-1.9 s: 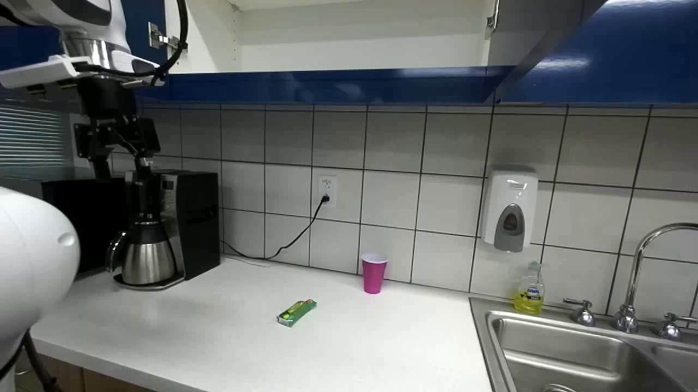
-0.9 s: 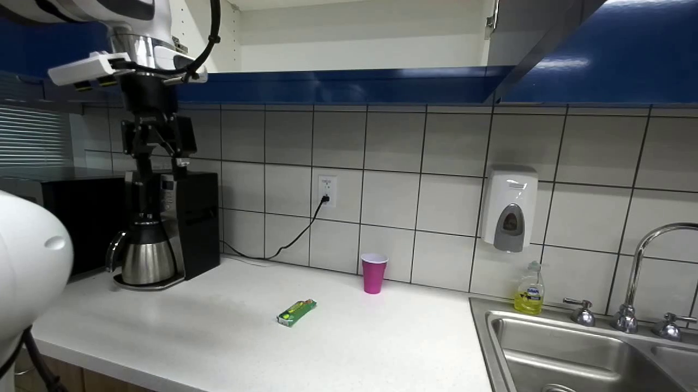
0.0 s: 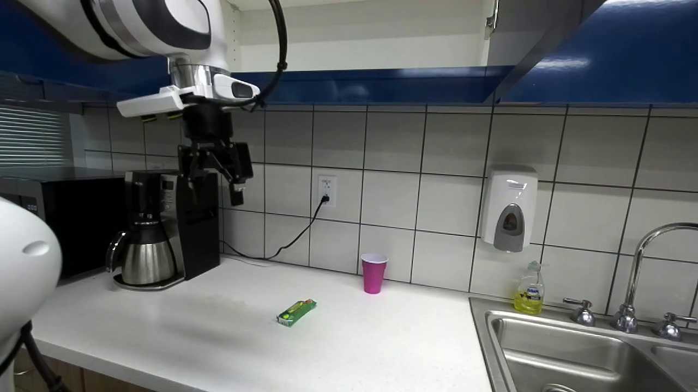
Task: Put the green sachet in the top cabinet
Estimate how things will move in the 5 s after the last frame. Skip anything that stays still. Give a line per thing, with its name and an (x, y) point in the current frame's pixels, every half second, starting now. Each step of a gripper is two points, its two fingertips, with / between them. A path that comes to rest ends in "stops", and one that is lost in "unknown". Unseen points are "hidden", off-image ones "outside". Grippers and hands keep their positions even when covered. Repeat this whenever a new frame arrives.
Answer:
gripper: (240, 204)/(203, 203) (259, 237)/(224, 232) (268, 271)/(236, 264) (280, 290)/(249, 283) (298, 294)/(269, 287) (308, 296)/(281, 290) (307, 305)/(280, 299) (304, 312)/(278, 307) (305, 314)/(279, 309) (301, 316)/(284, 312) (298, 314)/(286, 312)

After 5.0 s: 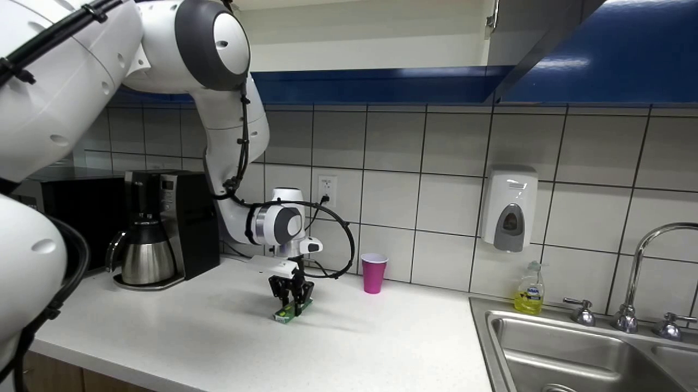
green sachet: (292, 310) (294, 288) (280, 262) (246, 248) (212, 234) (183, 207) (178, 125) (174, 47) (191, 18) (217, 6) (244, 22)
gripper: (298, 314)/(286, 312) (299, 292)/(288, 290) (286, 268)/(275, 266) (255, 270)/(242, 268) (213, 264)/(199, 263) (192, 215)/(177, 215) (177, 125)/(162, 128) (189, 49)/(175, 54) (205, 20)/(192, 26) (231, 10)/(218, 16) (258, 23)/(246, 28)

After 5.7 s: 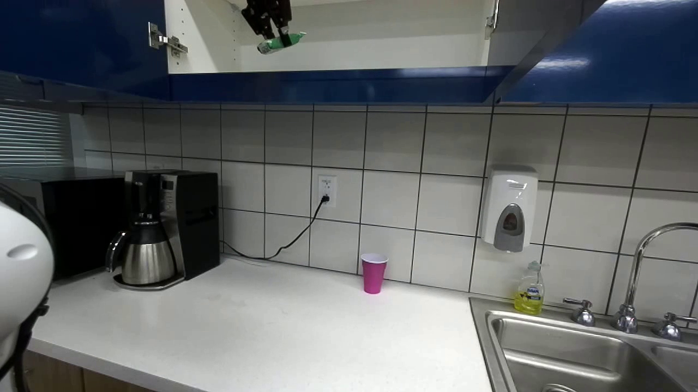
green sachet: (280, 42) (289, 60) (292, 63) (296, 67) stops
gripper: (290, 46)/(279, 50) (298, 63)/(288, 67) (301, 67)/(290, 71) (305, 70)/(294, 73) (308, 73)/(294, 77) (307, 59)/(284, 65) (292, 41)/(268, 48) (264, 22)/(238, 30) (235, 29)/(208, 40) (220, 73)/(192, 86) (233, 121)/(200, 131)

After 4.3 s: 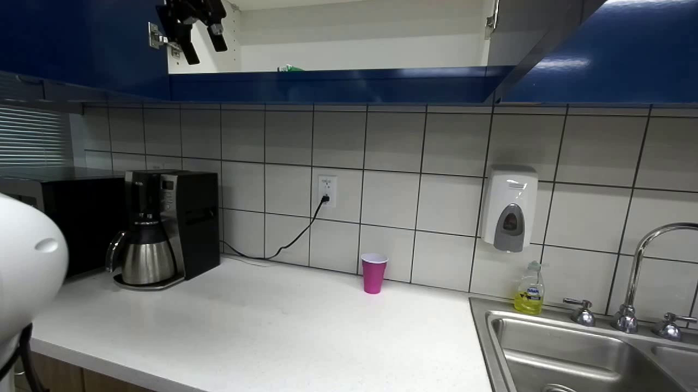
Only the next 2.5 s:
gripper: (225, 52)/(197, 64) (223, 98)/(193, 110) (241, 146)/(207, 153) (253, 183)/(217, 186) (256, 206)/(220, 208) (255, 211)/(219, 213)

